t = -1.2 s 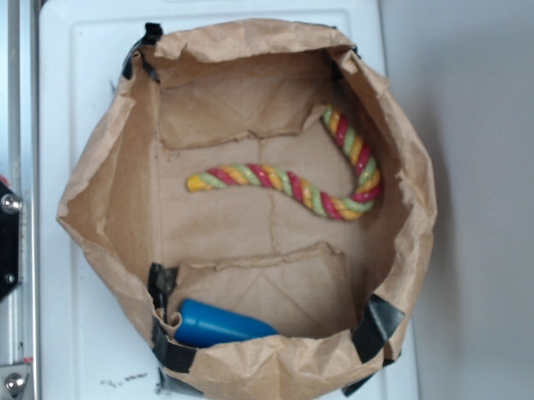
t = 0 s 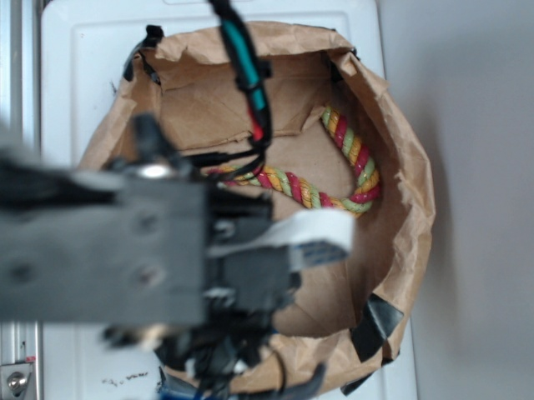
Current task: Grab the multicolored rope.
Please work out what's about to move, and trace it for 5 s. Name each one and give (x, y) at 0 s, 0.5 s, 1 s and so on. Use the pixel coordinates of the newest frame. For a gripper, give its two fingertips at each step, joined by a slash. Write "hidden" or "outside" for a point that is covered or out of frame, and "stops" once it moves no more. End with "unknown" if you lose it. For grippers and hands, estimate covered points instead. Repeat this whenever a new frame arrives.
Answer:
multicolored rope: (304, 178) (304, 178) (304, 178) (304, 178) (304, 178) (304, 178) (304, 178) (303, 178) (300, 168) (292, 174) (284, 179)
black robot gripper: (219, 347)/(215, 233) (261, 315)/(252, 201) (289, 297)/(275, 181) (296, 288)/(279, 173) (301, 254)/(284, 150) (295, 236)/(285, 145) (289, 218)/(285, 140) (288, 212)/(285, 149) (278, 192)/(274, 150) (268, 208)/(263, 150) (258, 224)/(251, 150)

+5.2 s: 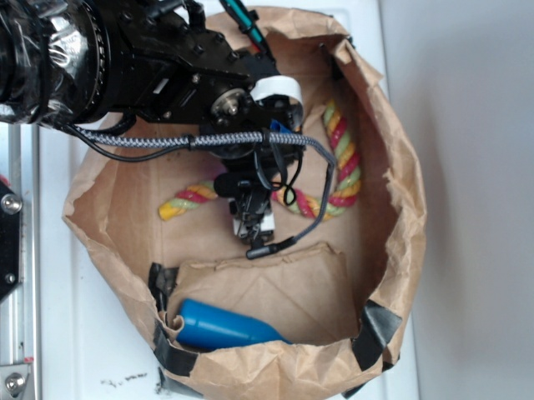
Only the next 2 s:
multicolored rope: (280, 182) (280, 182) (282, 180) (277, 181) (260, 181)
black robot gripper: (254, 231)/(247, 150) (259, 225)/(254, 157) (262, 214)/(259, 168) (262, 208)/(259, 177) (259, 202)/(255, 170)

